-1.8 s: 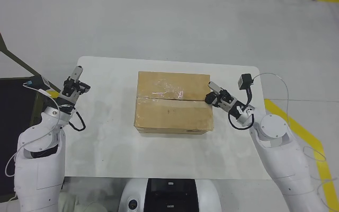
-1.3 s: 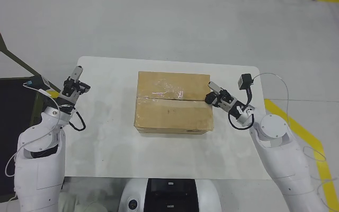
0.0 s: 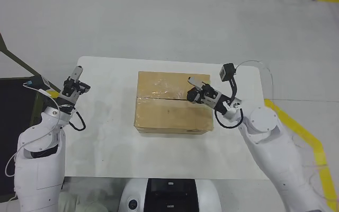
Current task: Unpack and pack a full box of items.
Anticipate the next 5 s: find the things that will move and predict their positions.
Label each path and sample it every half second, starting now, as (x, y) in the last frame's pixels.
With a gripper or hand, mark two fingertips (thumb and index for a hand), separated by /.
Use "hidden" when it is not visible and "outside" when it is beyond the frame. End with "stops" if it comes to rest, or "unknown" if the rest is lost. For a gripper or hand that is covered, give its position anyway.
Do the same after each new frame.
hand on the right: (189, 99)/(189, 79) (175, 101)/(171, 84) (171, 102)/(165, 84) (150, 103)/(138, 87) (138, 103)/(125, 86) (137, 102)/(124, 85) (145, 101)/(133, 82) (157, 101)/(146, 82) (169, 101)/(160, 81) (182, 100)/(177, 79) (195, 100)/(194, 77)
robot's right gripper: (190, 78)/(189, 93) (172, 82)/(176, 96) (168, 83)/(172, 96) (137, 86)/(148, 99) (125, 85)/(138, 98) (124, 84)/(139, 99) (134, 81)/(147, 97) (146, 80)/(158, 97) (159, 81)/(171, 98) (175, 78)/(184, 97) (193, 75)/(198, 96)

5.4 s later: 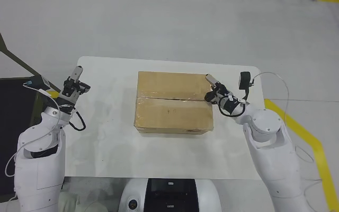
hand on the right: (206, 99)/(207, 76) (212, 98)/(213, 74) (213, 93)/(219, 68) (197, 90)/(200, 65) (200, 92)/(203, 68) (206, 95)/(210, 71) (222, 96)/(232, 71) (221, 100)/(228, 76) (216, 100)/(219, 84) (214, 100)/(215, 88) (213, 99)/(214, 90)
robot's right gripper: (207, 74)/(208, 96) (212, 74)/(211, 97) (223, 66)/(218, 87) (191, 66)/(191, 86) (185, 71)/(188, 92) (210, 70)/(208, 92) (232, 69)/(224, 91) (228, 75)/(222, 96) (219, 82)/(217, 96) (213, 88)/(214, 95) (211, 92)/(211, 92)

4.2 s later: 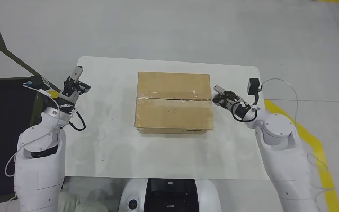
hand on the right: (214, 101)/(215, 87) (214, 100)/(214, 89) (213, 99)/(214, 90) (213, 98)/(213, 91) (213, 97)/(213, 90) (215, 96)/(216, 89) (218, 99)/(218, 93) (217, 99)/(217, 93) (219, 100)/(217, 92) (227, 100)/(223, 86) (240, 98)/(239, 82)
robot's right gripper: (215, 85)/(215, 96) (212, 89)/(213, 95) (213, 91)/(213, 91) (213, 89)/(213, 89) (212, 87)/(213, 87) (215, 85)/(215, 85) (218, 90)/(218, 90) (217, 92)/(217, 92) (215, 92)/(217, 94) (222, 85)/(232, 95) (248, 78)/(252, 89)

